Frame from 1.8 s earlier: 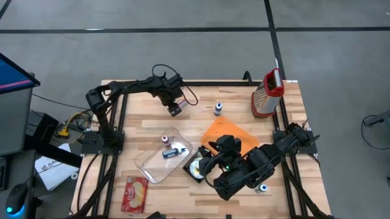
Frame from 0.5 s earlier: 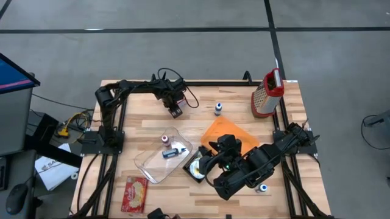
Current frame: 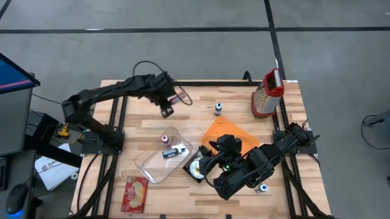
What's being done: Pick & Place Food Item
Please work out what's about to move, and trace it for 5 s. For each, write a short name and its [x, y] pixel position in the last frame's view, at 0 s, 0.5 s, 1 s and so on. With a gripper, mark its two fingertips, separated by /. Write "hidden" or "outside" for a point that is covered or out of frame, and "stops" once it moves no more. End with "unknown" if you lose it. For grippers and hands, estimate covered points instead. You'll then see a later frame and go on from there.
orange and white glue stick: [175, 99] [174, 124] [171, 140] [168, 156] [170, 169] stops
robot's left gripper: [169, 104]/[171, 107] [166, 129]/[167, 133] [159, 153]/[161, 157] [156, 156]/[159, 161] [165, 161]/[166, 166] [189, 134]/[188, 139] [186, 108]/[186, 113] [166, 105]/[165, 111] [163, 106]/[162, 113] [163, 103]/[163, 109] [163, 102]/[163, 107]
robot's right gripper: [199, 147]/[209, 142] [200, 151]/[209, 145] [201, 155]/[210, 149] [202, 156]/[211, 150] [202, 156]/[211, 149] [202, 155]/[211, 150] [205, 138]/[214, 135] [219, 106]/[228, 104] [213, 104]/[221, 103] [215, 104]/[223, 102] [215, 105]/[219, 104]

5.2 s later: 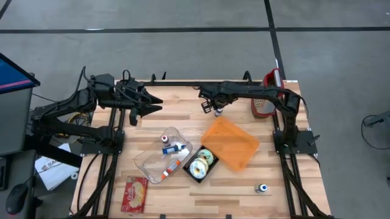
blue bottle with white cap: [219, 110] [219, 110] [219, 109] [219, 109] [218, 110] [210, 117] [182, 146] [177, 154] stops
robot's left gripper: [163, 102]/[163, 107] [164, 105]/[163, 111] [165, 108]/[164, 114] [165, 109]/[164, 115] [165, 109]/[164, 114] [165, 110]/[164, 115] [160, 114]/[159, 120] [151, 119]/[150, 124] [151, 123]/[149, 129] [152, 122]/[150, 129] [158, 125]/[155, 131]
robot's right gripper: [217, 104]/[218, 104] [215, 101]/[217, 100] [216, 107]/[225, 105] [215, 109]/[224, 107] [216, 108]/[222, 107] [212, 107]/[215, 106] [182, 137]/[185, 135] [174, 149]/[178, 146] [179, 147]/[187, 142] [215, 169]/[224, 166] [245, 186]/[257, 185]

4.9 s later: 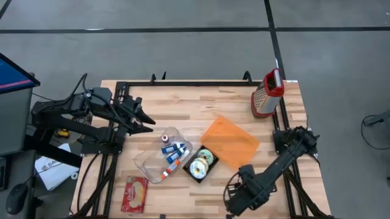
blue bottle with white cap: hidden hidden hidden hidden hidden hidden hidden hidden hidden [238, 172] [193, 145]
robot's left gripper: [156, 124]/[154, 130] [162, 128]/[160, 134] [164, 121]/[162, 127] [165, 116]/[163, 121] [165, 116]/[163, 121] [165, 116]/[163, 121] [165, 116]/[163, 121] [165, 117]/[163, 121] [164, 117]/[163, 121] [164, 117]/[163, 122] [160, 122]/[160, 127]
robot's right gripper: [242, 189]/[255, 187] [256, 187]/[268, 184] [257, 191]/[268, 188] [261, 192]/[267, 190] [263, 190]/[265, 189] [257, 186]/[265, 183] [260, 187]/[266, 185] [257, 184]/[263, 183] [258, 185]/[263, 183] [244, 174]/[248, 173] [193, 139]/[195, 137]

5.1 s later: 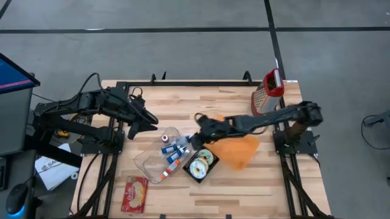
orange and white glue stick: [170, 169] [170, 169] [170, 169] [170, 169] [171, 169] [172, 170] [168, 167] [169, 167] [177, 158] stops
blue bottle with white cap: [177, 155] [177, 155] [177, 155] [177, 155] [177, 155] [177, 156] [170, 153] [169, 152] [180, 142] stops
blue bottle with white cap: [184, 140] [185, 143] [186, 146] [186, 149] [187, 149] [188, 148] [180, 142] [179, 141] [192, 133] stops
blue bottle with pointed tip: [172, 148] [172, 148] [172, 148] [172, 148] [172, 148] [172, 148] [165, 147] [164, 147] [175, 136] stops
pink bottle with white cap: [166, 141] [166, 141] [166, 141] [166, 141] [165, 141] [165, 141] [158, 140] [157, 140] [171, 128] stops
clear plastic container: [163, 155] [163, 155] [163, 155] [163, 155] [164, 156] [164, 156] [160, 154] [161, 153] [171, 143] stops
robot's left gripper: [158, 123]/[158, 128] [152, 127]/[152, 132] [143, 136]/[143, 142] [118, 166]/[117, 171] [124, 174]/[125, 178] [129, 176]/[131, 181] [128, 181]/[131, 185] [137, 176]/[139, 180] [149, 160]/[152, 163] [133, 174]/[134, 179] [130, 172]/[131, 177]
robot's right gripper: [189, 140]/[192, 139] [180, 148]/[183, 145] [179, 144]/[184, 140] [191, 135]/[195, 132] [208, 134]/[213, 130] [214, 134]/[219, 130] [214, 134]/[219, 131] stops

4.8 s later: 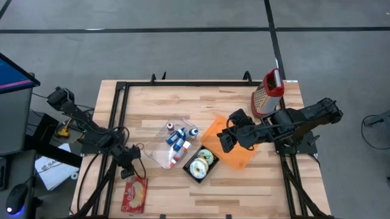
red cracker box: [135, 195] [135, 195] [136, 198] [137, 199] [147, 179] [176, 148] [190, 147] stops
robot's left gripper: [132, 170]/[133, 175] [130, 175]/[131, 180] [133, 181]/[134, 185] [134, 187]/[134, 187] [134, 182]/[134, 182] [167, 145]/[167, 145] [185, 142]/[185, 142] [186, 140]/[186, 140] [185, 144]/[185, 144] stops
robot's right gripper: [217, 135]/[222, 132] [217, 137]/[222, 133] [217, 137]/[222, 134] [218, 138]/[222, 134] [210, 138]/[214, 133] [199, 129]/[203, 120] [196, 128]/[199, 118] [201, 134]/[202, 124] [208, 133]/[208, 123] [200, 137]/[199, 126] [194, 142]/[193, 135]

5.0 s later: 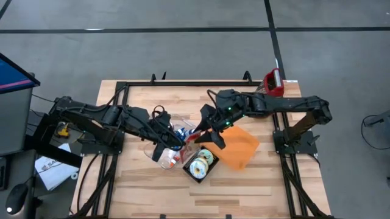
red cracker box: [190, 148] [207, 138] [219, 134] [223, 140] [227, 145] [229, 149] stops
robot's left gripper: [186, 143]/[186, 143] [180, 146]/[179, 147] [159, 133]/[158, 140] [164, 140]/[162, 147] [159, 134]/[160, 141] [158, 144]/[159, 148] [148, 131]/[148, 131] [149, 128]/[149, 128] [157, 129]/[157, 129] [165, 134]/[165, 134] [166, 132]/[166, 132]
robot's right gripper: [194, 142]/[193, 134] [195, 133]/[195, 133] [222, 129]/[223, 129] [228, 139]/[228, 139] [222, 134]/[224, 130] [218, 129]/[220, 125] [227, 146]/[229, 144] [228, 148]/[229, 146] [231, 153]/[233, 151] stops

